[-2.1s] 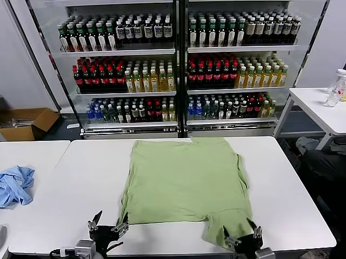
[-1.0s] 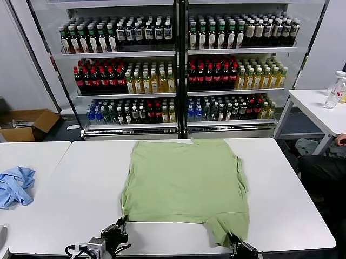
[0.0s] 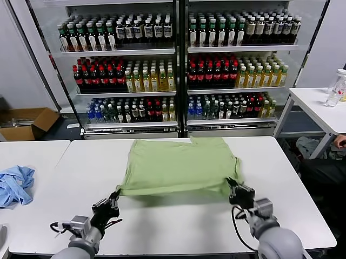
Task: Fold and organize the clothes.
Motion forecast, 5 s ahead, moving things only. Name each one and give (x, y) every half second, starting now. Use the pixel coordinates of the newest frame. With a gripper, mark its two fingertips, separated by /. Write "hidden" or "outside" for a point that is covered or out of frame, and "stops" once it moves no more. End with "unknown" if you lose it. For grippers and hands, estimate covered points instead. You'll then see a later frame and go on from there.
light green shirt: (183, 169) (183, 168) (183, 168) (183, 168) (183, 168) (186, 176) (190, 191) (191, 194) stops
robot's left gripper: (119, 188)/(120, 189) (126, 177)/(128, 178) (115, 180)/(128, 181) (113, 185)/(129, 186) (123, 187)/(128, 187) (125, 202)/(126, 202) (111, 216)/(118, 216) (97, 190)/(118, 192) (110, 167)/(129, 168) (122, 160)/(140, 161) (133, 163)/(142, 164)
robot's right gripper: (222, 166)/(221, 167) (216, 162)/(211, 164) (236, 169)/(220, 175) (243, 183)/(228, 187) (237, 191)/(234, 191) (246, 207)/(245, 208) (256, 194)/(243, 198) (241, 159)/(222, 164) (232, 143)/(215, 147) (230, 146)/(215, 149) (225, 150)/(219, 151)

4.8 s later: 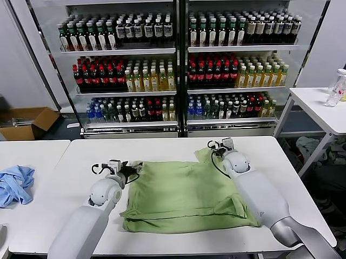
light green shirt: (191, 194) (190, 194) (190, 193) (191, 193) (193, 200) (194, 203) (194, 203) (194, 203) (186, 202) (167, 201) (114, 198)
robot's left gripper: (129, 161)/(142, 162) (137, 164)/(140, 164) (135, 158)/(136, 158) (132, 162)/(133, 162) (132, 182)/(133, 182) (130, 190)/(139, 191) (122, 196)/(143, 196) (122, 200)/(142, 199) (130, 202)/(138, 202) (102, 200)/(103, 200) (51, 181)/(53, 180)
robot's right gripper: (227, 149)/(216, 151) (222, 151)/(220, 152) (221, 141)/(219, 141) (238, 144)/(237, 144) (253, 171)/(252, 171) (256, 183)/(251, 184) (266, 188)/(247, 191) (270, 189)/(247, 193) (271, 188)/(248, 193) (274, 185)/(250, 189) (273, 183)/(249, 188)

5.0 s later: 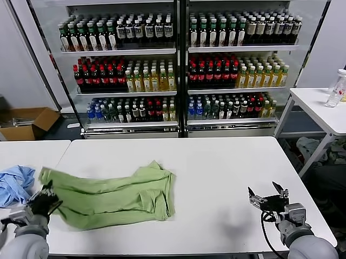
light green shirt: (114, 198) (139, 194) (141, 194) (142, 195) (143, 195) (143, 195) (138, 194) (130, 193) (58, 182) (92, 182) (144, 178)
robot's left gripper: (51, 181)/(53, 180) (121, 170)/(122, 170) (153, 171)/(158, 170) (128, 172)/(146, 170) (100, 192)/(121, 187) (111, 198)/(124, 195) (116, 192)/(117, 191) (101, 183)/(101, 182) (42, 155)/(43, 154) (116, 163)/(117, 162) (172, 164)/(175, 165)
robot's right gripper: (273, 183)/(249, 188) (276, 186)/(252, 190) (277, 186)/(254, 190) (274, 185)/(251, 189) (273, 184)/(250, 188) (275, 184)/(251, 188) (277, 185)/(253, 188) (279, 186)/(255, 189) (279, 186)/(254, 189) (282, 185)/(257, 188) (283, 183)/(259, 185)

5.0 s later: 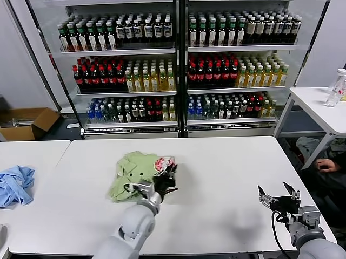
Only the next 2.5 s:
light green shirt: (144, 178) (146, 179) (146, 179) (145, 178) (164, 171) (190, 166)
robot's left gripper: (172, 164)/(175, 165) (160, 150)/(175, 151) (94, 157)/(115, 152) (74, 167)/(97, 160) (73, 169)/(96, 162) (79, 169)/(101, 162)
robot's right gripper: (283, 183)/(259, 185) (244, 170)/(223, 172) (189, 174)/(170, 175) (173, 175)/(164, 175) (184, 171)/(183, 171) (223, 154)/(218, 155)

